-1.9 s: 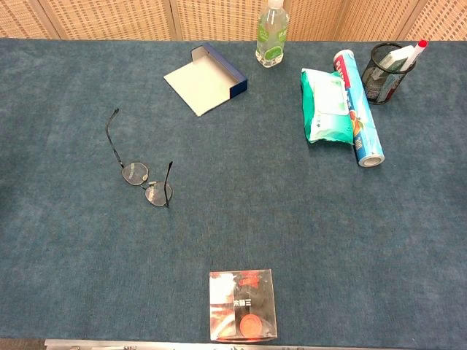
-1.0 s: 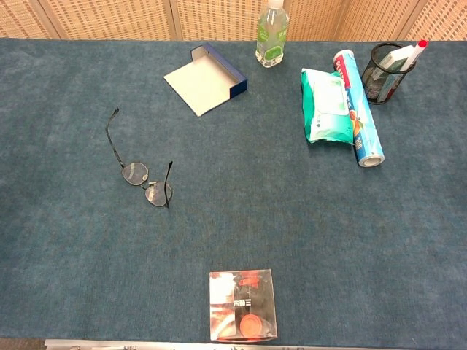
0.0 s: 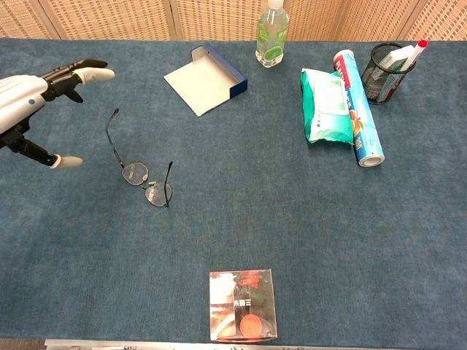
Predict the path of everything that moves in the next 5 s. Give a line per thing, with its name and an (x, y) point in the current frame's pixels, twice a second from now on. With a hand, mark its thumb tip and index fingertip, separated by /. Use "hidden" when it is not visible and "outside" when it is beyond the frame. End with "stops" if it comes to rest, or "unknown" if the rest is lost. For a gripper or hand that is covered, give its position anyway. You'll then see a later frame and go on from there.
thin-framed eyeglasses: (142, 171) (142, 171) (142, 171) (142, 171) (139, 168) (124, 156) (108, 147) (92, 144) stops
left five-fingered robot hand: (81, 161)/(113, 74) (98, 152)/(128, 73) (114, 147)/(141, 70) (122, 141)/(143, 68) (117, 135)/(134, 63) (92, 129)/(104, 55) (68, 125)/(76, 50) (48, 128)/(56, 52) (44, 135)/(55, 52) (25, 112)/(38, 49) (25, 107)/(40, 52)

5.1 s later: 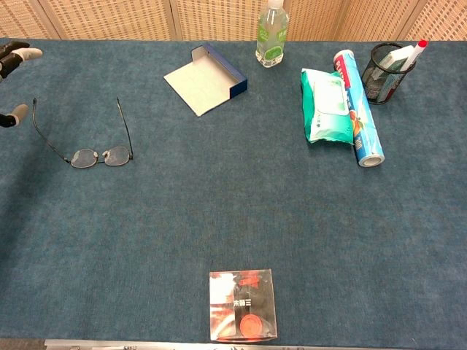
thin-framed eyeglasses: (92, 144) (102, 146) (109, 149) (116, 151) (117, 153) (118, 155) stops
left five-fingered robot hand: (26, 107)/(42, 53) (49, 107)/(68, 53) (74, 113)/(95, 62) (94, 122)/(118, 72) (110, 131)/(136, 84) (123, 139)/(150, 95) (133, 147)/(159, 104) (137, 152)/(164, 112) (127, 143)/(153, 99) (68, 112)/(85, 53) (83, 126)/(93, 42)

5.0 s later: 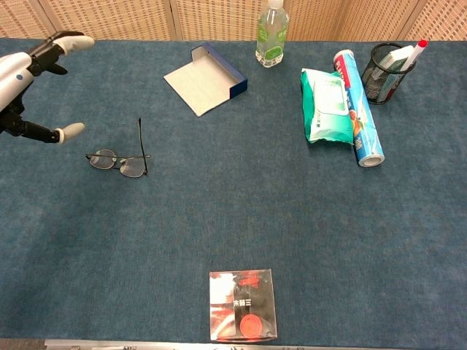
left five-fingered robot hand: (83, 126)/(93, 42) (122, 136)/(141, 47) (154, 139)/(177, 51) (162, 133)/(184, 50) (153, 127)/(172, 49) (135, 127)/(150, 52) (119, 126)/(132, 55) (111, 128)/(125, 60) (112, 135)/(128, 70) (118, 144)/(135, 80) (105, 128)/(120, 59)

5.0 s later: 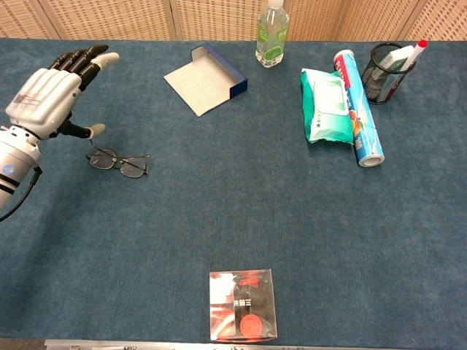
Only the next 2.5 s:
left five-fingered robot hand: (104, 127)/(118, 57) (102, 137)/(118, 70) (107, 145)/(123, 83) (109, 151)/(126, 90) (73, 135)/(87, 64) outside

